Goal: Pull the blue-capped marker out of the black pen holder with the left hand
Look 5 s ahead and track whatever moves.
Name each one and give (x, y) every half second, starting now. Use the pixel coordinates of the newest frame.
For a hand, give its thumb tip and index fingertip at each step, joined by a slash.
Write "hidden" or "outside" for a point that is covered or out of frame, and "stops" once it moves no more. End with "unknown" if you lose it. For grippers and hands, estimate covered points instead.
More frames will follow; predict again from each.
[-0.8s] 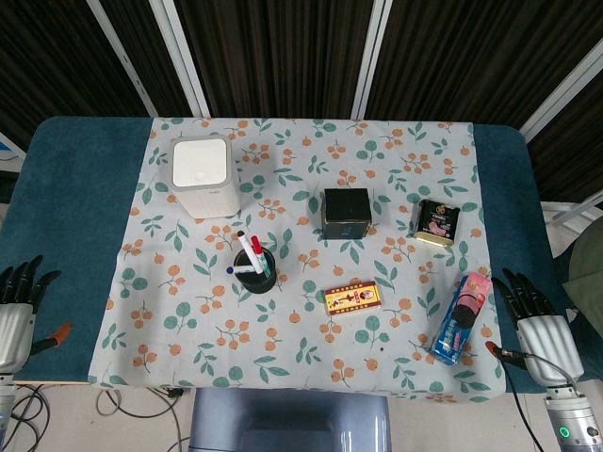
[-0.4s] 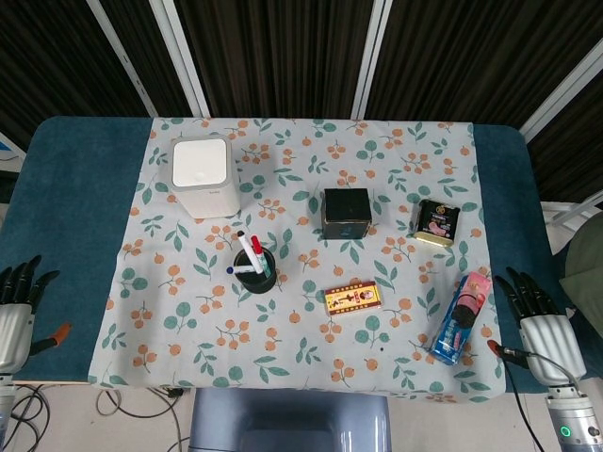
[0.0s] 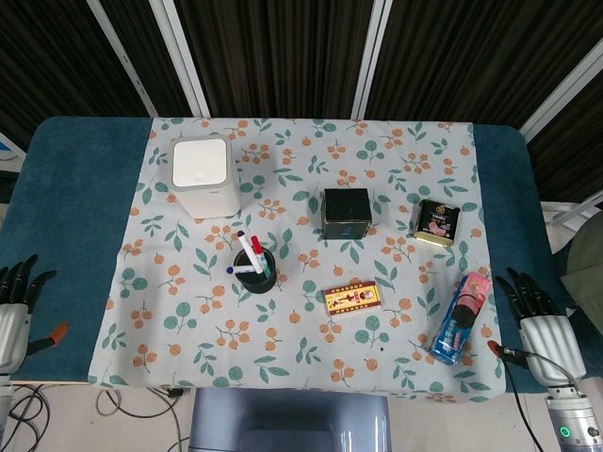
blue-capped marker: (245, 269) (245, 269) (245, 269) (245, 269) (245, 269) (245, 269) (245, 269) (245, 269) (242, 263) (214, 252) (187, 242)
left robot hand: (66, 324)/(55, 272) (79, 317)/(75, 268) (139, 291)/(145, 246) (188, 283)/(195, 247) (225, 278)/(232, 252) (229, 278)/(234, 261) (231, 275)/(234, 262) (232, 274)/(235, 263) (226, 273)/(229, 262) (194, 266)/(196, 254) (165, 257)/(166, 245)

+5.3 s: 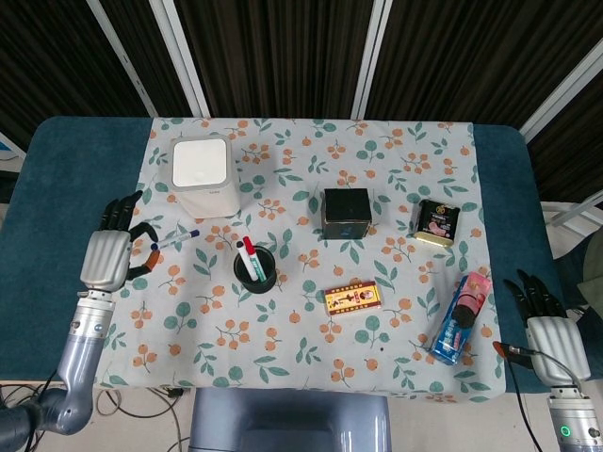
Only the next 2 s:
blue-capped marker: (175, 240) (202, 233) (218, 243) (226, 250) (234, 270)
left robot hand: (156, 251)/(155, 240) (184, 243)/(185, 233) (202, 251)/(203, 241) (215, 262)/(219, 248) (214, 274)/(224, 237)

